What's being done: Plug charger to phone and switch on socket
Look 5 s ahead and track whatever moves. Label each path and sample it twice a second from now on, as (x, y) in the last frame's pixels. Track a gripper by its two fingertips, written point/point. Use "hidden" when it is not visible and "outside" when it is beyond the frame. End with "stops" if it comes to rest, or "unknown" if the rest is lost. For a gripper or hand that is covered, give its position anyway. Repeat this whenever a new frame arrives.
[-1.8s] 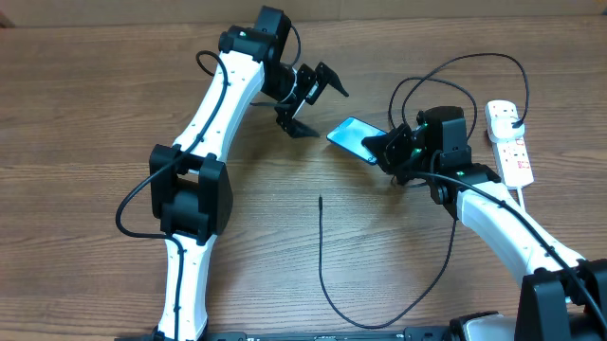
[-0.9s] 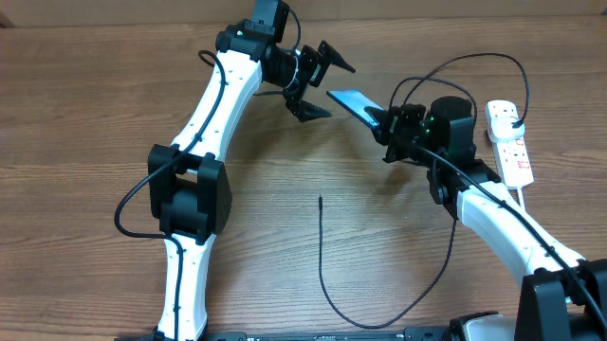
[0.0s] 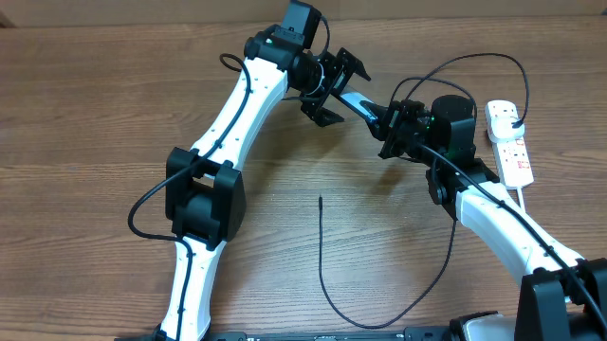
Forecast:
blue-screen smartphone: (355, 102) (355, 103) (355, 104) (355, 104) (356, 102) (360, 96) (368, 85) (376, 75) (374, 71) (322, 58) (272, 57)
robot's left gripper: (343, 116)/(367, 77) (345, 110)/(361, 82) (347, 107)/(359, 86) (351, 101)/(356, 92) (354, 96)/(357, 91) (359, 86)/(361, 83) (368, 69)/(369, 68) (375, 56)/(375, 55) (369, 51)/(369, 51) (328, 36)/(328, 36) (288, 34)/(288, 33)
robot's right gripper: (361, 108)/(361, 108) (361, 110)/(361, 110) (361, 110)/(361, 110) (361, 110)/(361, 110) (363, 108)/(363, 108) (366, 101)/(366, 102) (372, 92)/(371, 93) (375, 84)/(367, 100) (371, 75)/(353, 120) (370, 73)/(356, 118) (344, 98)/(349, 127)

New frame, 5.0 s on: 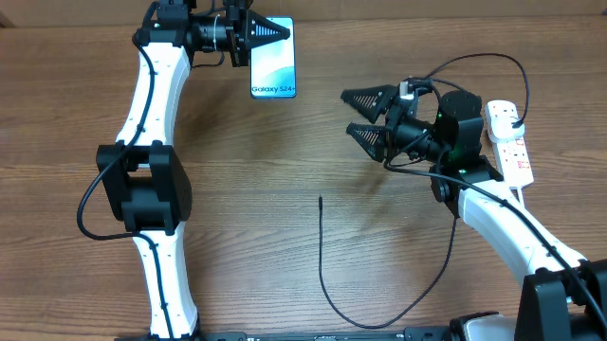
robot's right gripper: (344, 98)/(349, 127) (332, 131)/(352, 154) (326, 175)/(368, 182) (316, 203)/(362, 202) (309, 216)/(352, 214) (308, 218)/(350, 216) (306, 216)/(348, 216) (319, 214)/(334, 215) (325, 214)/(327, 214) (319, 212)/(331, 212) (310, 211)/(340, 211)

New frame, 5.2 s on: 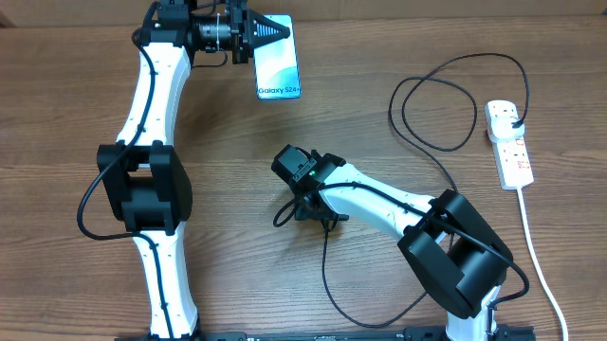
blue-screen smartphone: (276, 57) (276, 57) (276, 57) (276, 57) (274, 56) (270, 55) (257, 52) (242, 49) (237, 47) stops
black charger cable plug: hidden hidden hidden hidden hidden (261, 240) (246, 212) (230, 166) (249, 113) (248, 107) (248, 104)
robot's left gripper: (288, 32)/(288, 32) (288, 32)/(288, 32) (288, 33)/(288, 32) (288, 33)/(288, 32) (288, 33)/(288, 32) (285, 32)/(285, 32) (260, 26)/(260, 26) (251, 25)/(251, 24) (245, 23)/(245, 22) stops
robot's right gripper: (310, 210)/(337, 210) (316, 209)/(332, 209) (313, 208)/(336, 208) (320, 207)/(328, 208) (318, 215)/(318, 215) (280, 245)/(281, 245) (237, 240)/(237, 240) (232, 166)/(232, 166) (249, 121)/(249, 121) (248, 115)/(248, 115) (248, 113)/(248, 113)

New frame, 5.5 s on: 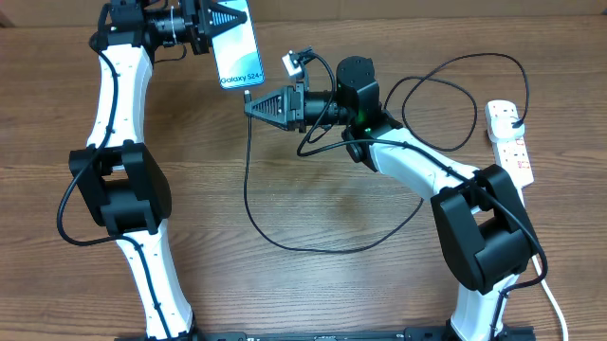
blue-screen smartphone: (236, 44) (242, 44) (239, 38) (230, 31) (239, 29) (263, 30) stops
black charger cable plug: (248, 101) (250, 99) (254, 97) (268, 94) (266, 97) (266, 96) (268, 92) (271, 89) stops
robot's left gripper: (245, 18)/(245, 17) (249, 18)/(249, 18) (249, 11)/(249, 10) (238, 6)/(238, 5) (247, 4)/(247, 4) outside stops
robot's right gripper: (249, 108)/(249, 108) (251, 107)/(251, 107) (251, 107)/(251, 107) (268, 102)/(268, 102) (267, 104)/(267, 104) (267, 102)/(267, 102) (271, 97)/(271, 97) stops

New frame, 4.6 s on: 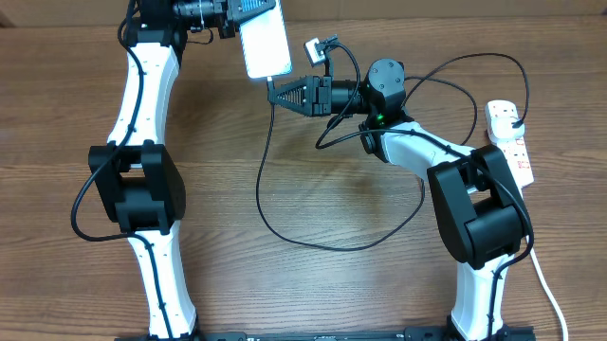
robot's right gripper: (271, 95)/(271, 95) (271, 94)/(271, 94) (271, 94)/(271, 94) (271, 94)/(271, 94) (271, 95)/(271, 95) (271, 95)/(271, 95) (272, 94)/(272, 94) (283, 83)/(282, 89) (293, 86)/(292, 94) (320, 90)/(323, 112) (325, 115)/(341, 139)

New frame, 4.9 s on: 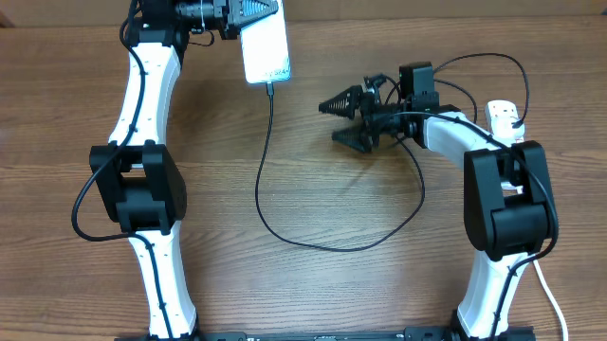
blue-screen smartphone: (265, 40) (282, 60) (300, 81) (314, 102) (311, 123) (313, 132) (311, 145) (310, 152) stops
black charger cable plug: (270, 89) (286, 109) (301, 128) (313, 147) (312, 165) (314, 172) (313, 183) (312, 190) stops
robot's left gripper: (276, 7)/(276, 7) (287, 12)/(287, 12) (319, 46)/(320, 46) (326, 83)/(326, 83) (323, 106)/(323, 106) (323, 113)/(323, 113) (321, 131)/(321, 130) (316, 137)/(317, 137) (315, 139)/(317, 137) (314, 140)/(320, 136) (313, 140)/(323, 134)
robot's right gripper: (322, 111)/(335, 136) (360, 108)/(392, 127) (389, 110)/(429, 129) (391, 115)/(431, 134) stops

